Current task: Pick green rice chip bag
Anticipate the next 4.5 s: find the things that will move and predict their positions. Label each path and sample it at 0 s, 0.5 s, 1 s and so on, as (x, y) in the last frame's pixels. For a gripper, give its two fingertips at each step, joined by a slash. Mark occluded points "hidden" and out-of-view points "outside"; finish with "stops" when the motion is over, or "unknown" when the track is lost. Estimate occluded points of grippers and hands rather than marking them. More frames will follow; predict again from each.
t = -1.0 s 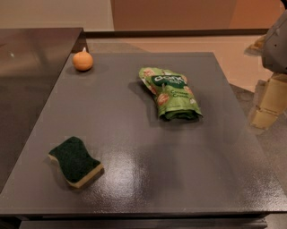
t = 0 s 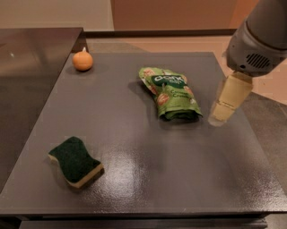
green rice chip bag: (171, 93) (171, 93) (171, 93) (171, 93) (171, 93) (172, 91) (174, 87) (175, 79) (175, 66) (178, 52)
robot gripper: (215, 123)/(225, 56) (191, 119)/(208, 62) (175, 121)/(192, 69) (164, 121)/(182, 74) (161, 117)/(177, 76) (161, 114)/(173, 86) (164, 109)/(171, 93) (168, 101)/(172, 91) (170, 89)/(174, 80) (174, 77)/(178, 68)

